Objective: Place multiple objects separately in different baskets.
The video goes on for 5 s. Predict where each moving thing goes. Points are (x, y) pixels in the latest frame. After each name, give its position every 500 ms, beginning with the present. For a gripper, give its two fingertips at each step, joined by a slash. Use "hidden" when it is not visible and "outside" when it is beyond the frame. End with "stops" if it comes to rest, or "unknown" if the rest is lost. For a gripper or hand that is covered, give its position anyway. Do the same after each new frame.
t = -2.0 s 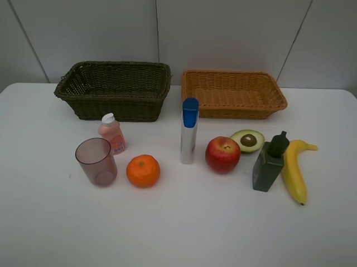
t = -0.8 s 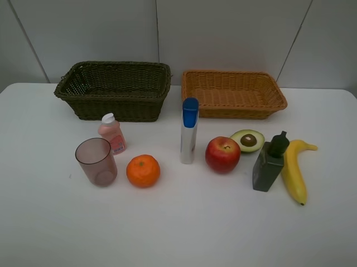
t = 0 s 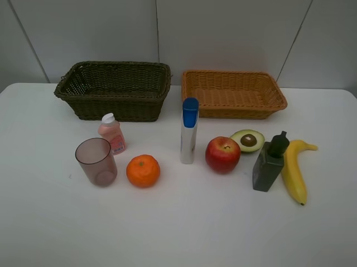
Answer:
dark green pump bottle: (269, 164) (269, 164) (269, 164) (269, 164) (269, 164) (269, 164) (269, 164) (268, 166) (272, 167) (287, 141) (289, 79)
black robot gripper: outside outside (299, 118)/(346, 123) (273, 131)/(314, 135) (259, 146)/(297, 147) (252, 154)/(290, 156) (251, 159)/(282, 161) (256, 160)/(277, 161) (259, 160)/(280, 162) (272, 134)/(294, 136) (275, 74)/(296, 75)

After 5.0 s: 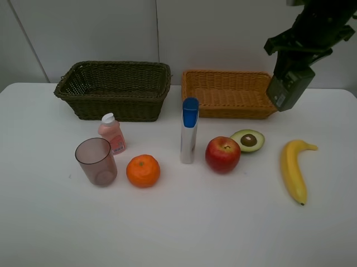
dark green pump bottle: (291, 82) (269, 49) (229, 42) (180, 34) (155, 51) (149, 61) (147, 64) (149, 85) (147, 88) stops
black robot gripper: (277, 76)/(298, 78) (257, 46)/(277, 48) (217, 39)/(236, 40) (169, 30)/(188, 33) (144, 50)/(162, 55) (137, 60)/(154, 65) (134, 61)/(152, 66) (132, 64)/(159, 62) (131, 67)/(160, 63) (132, 63)/(163, 60) (137, 51)/(173, 46)

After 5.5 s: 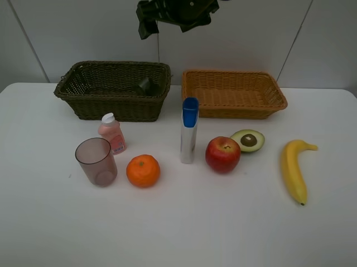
yellow banana: (294, 169) (294, 169) (294, 169) (294, 169) (294, 169) (294, 169) (294, 169) (292, 169) (302, 162) (313, 155) (295, 127)
black robot gripper: (142, 38)/(184, 31) (190, 58)/(232, 45) (235, 92)/(276, 76) (259, 128)/(301, 114) (273, 158)/(314, 148) (270, 170)/(309, 163) (267, 172)/(305, 166) (275, 170)/(298, 166) (285, 163)/(306, 157) (294, 156)/(314, 148) (285, 136)/(296, 127)

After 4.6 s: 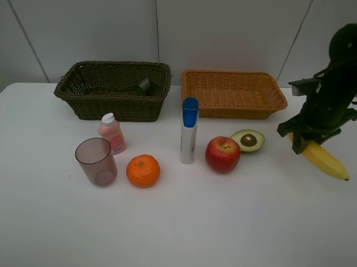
yellow banana: (316, 153) (287, 117) (257, 81) (245, 78) (237, 84) (231, 91) (228, 97) stops
black robot gripper: (297, 154)/(317, 146) (281, 129)/(287, 119) (265, 104)/(258, 93) (257, 103)/(246, 90) (250, 108)/(240, 95) (245, 112)/(235, 99) (243, 109)/(234, 99) (243, 105)/(233, 97) (244, 92)/(235, 86) (238, 76)/(231, 70) (231, 97)/(249, 91)

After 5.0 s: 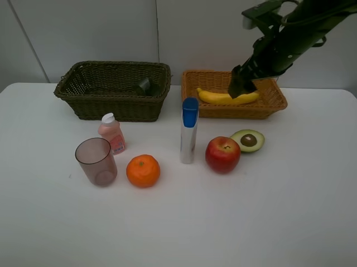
red apple: (223, 155) (223, 155) (223, 155) (223, 155) (223, 155) (223, 155) (223, 155) (223, 153) (226, 149) (230, 145) (230, 121)
black robot gripper: (231, 97)/(249, 91) (224, 136)/(246, 130) (222, 161)/(235, 143) (220, 169)/(231, 146) (222, 169)/(231, 146) (220, 172)/(230, 147) (219, 172)/(229, 147) (219, 170)/(229, 146) (223, 166)/(231, 142) (226, 163)/(234, 138) (226, 138)/(235, 114)

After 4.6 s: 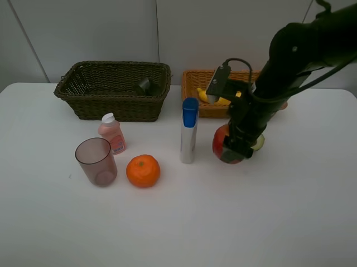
yellow banana: (228, 97) (228, 97) (228, 97) (228, 97) (228, 97) (228, 97) (226, 98) (221, 100) stops
red apple: (230, 144) (230, 112) (242, 75) (249, 67) (255, 62) (254, 67) (255, 72) (260, 92) (259, 91) stops
black robot gripper: (227, 162)/(235, 137) (226, 129)/(235, 105) (235, 91)/(245, 70) (243, 84)/(251, 63) (249, 80)/(254, 60) (248, 86)/(253, 65) (248, 85)/(251, 66) (249, 85)/(243, 70) (249, 85)/(243, 70) (249, 83)/(243, 67) (246, 76)/(237, 63)

